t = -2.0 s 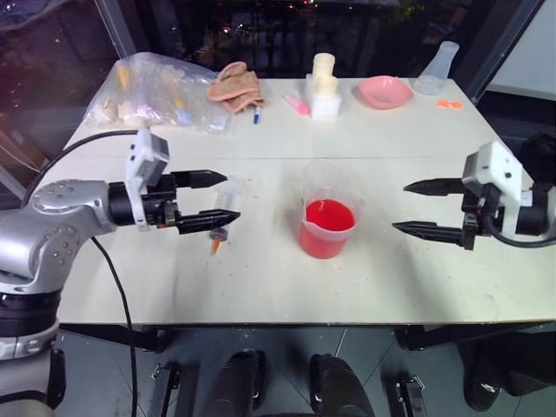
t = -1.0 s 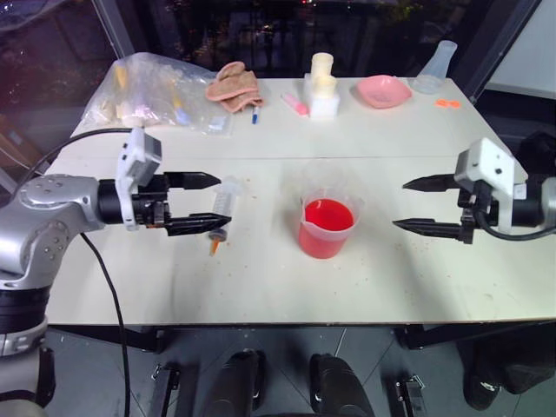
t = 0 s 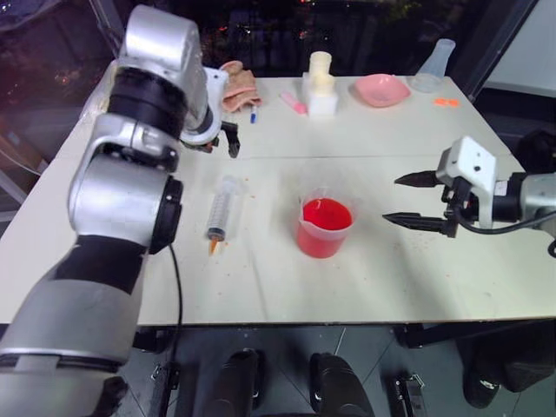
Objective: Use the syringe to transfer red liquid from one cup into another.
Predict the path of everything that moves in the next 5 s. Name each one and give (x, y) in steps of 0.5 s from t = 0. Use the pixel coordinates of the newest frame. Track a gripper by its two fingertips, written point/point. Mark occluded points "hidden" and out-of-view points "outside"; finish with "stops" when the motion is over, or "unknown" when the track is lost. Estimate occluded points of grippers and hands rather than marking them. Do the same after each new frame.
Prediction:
clear syringe with orange tip: (222, 212) (222, 212) (221, 211) (217, 197) (240, 127) (333, 62) (335, 143) (336, 174) (339, 183) stops
left gripper: (193, 148)/(235, 157) (199, 182)/(237, 186) (201, 202)/(232, 204) (209, 195)/(228, 196) (232, 116)/(254, 115) (335, 30)/(357, 34) (337, 126)/(354, 145) (338, 156)/(354, 175) (341, 165)/(358, 184) stops
right gripper: (394, 182)/(381, 216) (392, 183)/(380, 218) (394, 189)/(381, 222) (398, 188)/(384, 221) (403, 172)/(384, 205) (420, 136)/(390, 162) (424, 125)/(394, 148) (397, 124)/(370, 143) (373, 126)/(347, 145) (355, 132)/(341, 143) (350, 131)/(344, 136)

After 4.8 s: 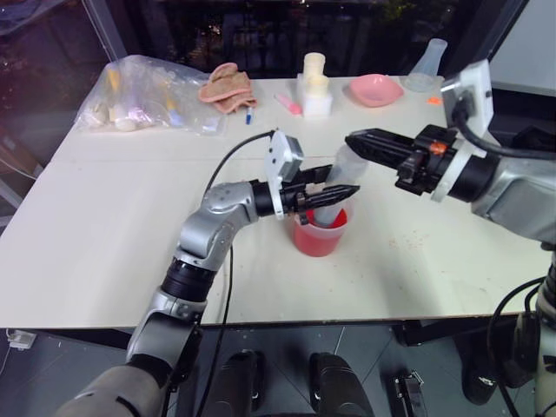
clear syringe with orange tip: (341, 184) (341, 179) (342, 179) (340, 136) (337, 93) (328, 98) (328, 112) (324, 118) (325, 123) (326, 133) (326, 138)
left gripper: (343, 167)/(361, 187) (341, 163)/(359, 184) (341, 167)/(358, 187) (337, 127)/(358, 144) (332, 87)/(358, 101) (322, 94)/(346, 103) (322, 110)/(345, 120) (317, 116)/(338, 125) (318, 121)/(340, 130) (320, 125)/(341, 135) (321, 126)/(343, 136)
right gripper: (351, 134)/(345, 139) (349, 128)/(343, 132) (352, 125)/(346, 129) (369, 108)/(362, 112) (387, 90)/(379, 94) (369, 88)/(361, 91) (341, 65)/(334, 68) (333, 62)/(326, 66) (334, 73)/(327, 77) (334, 87)/(327, 92) (334, 95)/(327, 99)

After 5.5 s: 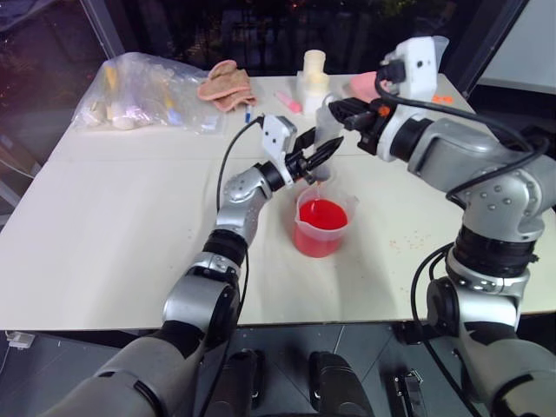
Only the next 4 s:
clear syringe with orange tip: (327, 142) (317, 109) (305, 67) (253, 104) (227, 181) (226, 213) (227, 222) stops
left gripper: (322, 126)/(344, 136) (310, 96)/(334, 101) (294, 59)/(321, 57) (240, 99)/(265, 98) (216, 180)/(239, 183) (214, 208)/(243, 211) (212, 205)/(249, 209) (220, 162)/(246, 169) (213, 189)/(238, 202)
right gripper: (334, 101)/(328, 105) (357, 107)/(341, 113) (390, 115)/(362, 123) (395, 120)/(365, 129) (391, 126)/(361, 133) (389, 127)/(359, 134) (388, 128)/(359, 135) (377, 140)/(350, 153) (381, 166)/(365, 193)

